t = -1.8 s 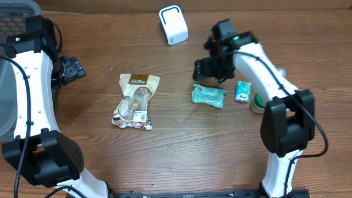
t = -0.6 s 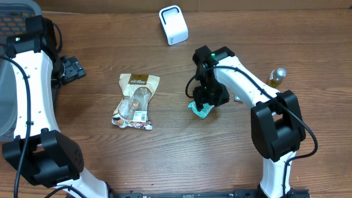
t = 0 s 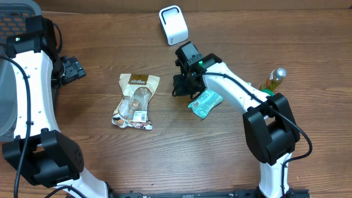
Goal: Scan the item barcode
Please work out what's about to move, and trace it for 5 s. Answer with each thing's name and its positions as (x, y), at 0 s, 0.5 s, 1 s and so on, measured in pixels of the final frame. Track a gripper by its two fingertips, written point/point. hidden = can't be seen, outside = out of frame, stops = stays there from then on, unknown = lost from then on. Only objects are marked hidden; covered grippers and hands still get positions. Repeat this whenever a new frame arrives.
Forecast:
teal wipes packet: (206, 103) (213, 101) (235, 95) stops
small teal tissue pack: (243, 91) (243, 91) hidden (250, 85) stops
robot's left gripper: (50, 93)/(78, 78) (50, 93)/(78, 78) (50, 93)/(78, 78) (50, 93)/(78, 78) (50, 93)/(78, 78) (50, 93)/(78, 78) (50, 93)/(78, 78) (50, 93)/(78, 78) (51, 92)/(78, 77) (87, 89)/(103, 79) (113, 83)/(126, 78)
robot's right gripper: (181, 92)/(181, 92) (206, 105)/(206, 105) (223, 100)/(225, 100) (181, 98)/(201, 98) (170, 95)/(192, 94) stops

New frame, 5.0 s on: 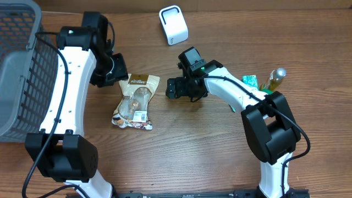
beige snack pouch: (136, 102) (136, 102) (136, 102) (138, 101) (142, 100) (145, 99) (148, 100) stops
robot's left gripper: (113, 83)/(126, 78) (117, 77)/(117, 77) (122, 87)/(122, 87) (130, 89)/(130, 89) (152, 89)/(152, 89) (138, 79)/(138, 79) (136, 84)/(136, 84) (154, 87)/(154, 87) (141, 83)/(141, 83) (130, 86)/(130, 86) (126, 104)/(128, 103)
robot's right gripper: (170, 94)/(192, 93) (173, 95)/(195, 94) (185, 88)/(207, 90) stops

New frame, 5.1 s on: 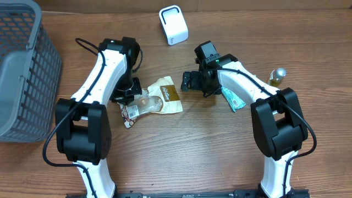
beige snack pouch: (149, 101) (150, 101) (152, 99) (152, 99) (150, 99) (150, 99) (150, 100) (150, 94) (154, 62) (161, 18) (169, 3)
robot's left gripper: (126, 104)/(126, 104) (126, 110)/(126, 110) (128, 115)/(128, 115) (128, 115)/(128, 115) (128, 115)/(128, 115) (128, 115)/(128, 115) (127, 115)/(128, 115) (116, 78)/(116, 78) (70, 72)/(96, 57) stops
robot's right gripper: (185, 88)/(207, 90) (177, 90)/(198, 89) (171, 91)/(190, 88) (157, 99)/(171, 96) (154, 98)/(163, 98) (153, 100)/(160, 100) (155, 101)/(161, 101) (156, 97)/(160, 97) (162, 69)/(167, 66) (171, 27)/(177, 20) (176, 16)/(182, 10)

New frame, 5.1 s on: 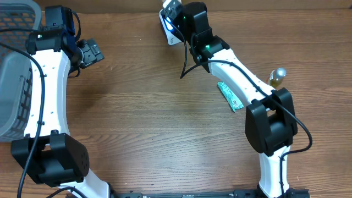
beige snack pouch: (171, 0) (171, 1) (170, 8) (171, 17) (172, 15) (175, 26) (191, 82) (178, 90) stops
robot's right gripper: (178, 18)/(183, 12) (180, 19)/(184, 13) (180, 22)/(184, 16) (173, 29)/(176, 22) (174, 28)/(178, 21) (184, 46)/(191, 42) (189, 84)/(204, 81) (191, 80)/(215, 74) (187, 65)/(210, 59) stops

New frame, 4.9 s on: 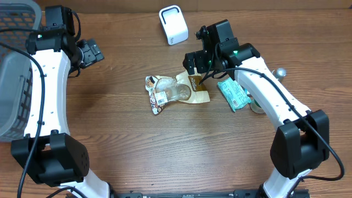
robot's left gripper: (71, 71)/(96, 57) (72, 70)/(98, 56) (26, 77)/(62, 55) (0, 130)/(42, 110) (50, 151)/(83, 133) (43, 114)/(77, 107) (46, 114)/(82, 119) (71, 109)/(100, 109) (83, 115)/(110, 110) (86, 117)/(116, 115) (87, 117)/(116, 115)

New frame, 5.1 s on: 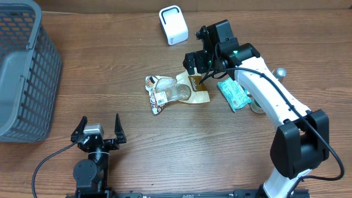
robot's right gripper: (187, 65)/(210, 59) (187, 65)/(210, 59) (187, 65)/(210, 59) (187, 65)/(210, 59) (190, 52)/(216, 43) (231, 53)/(268, 41) (292, 120)/(337, 118) (306, 157)/outside (285, 130)/(324, 132) (273, 106)/(311, 101) (254, 110)/(283, 107)

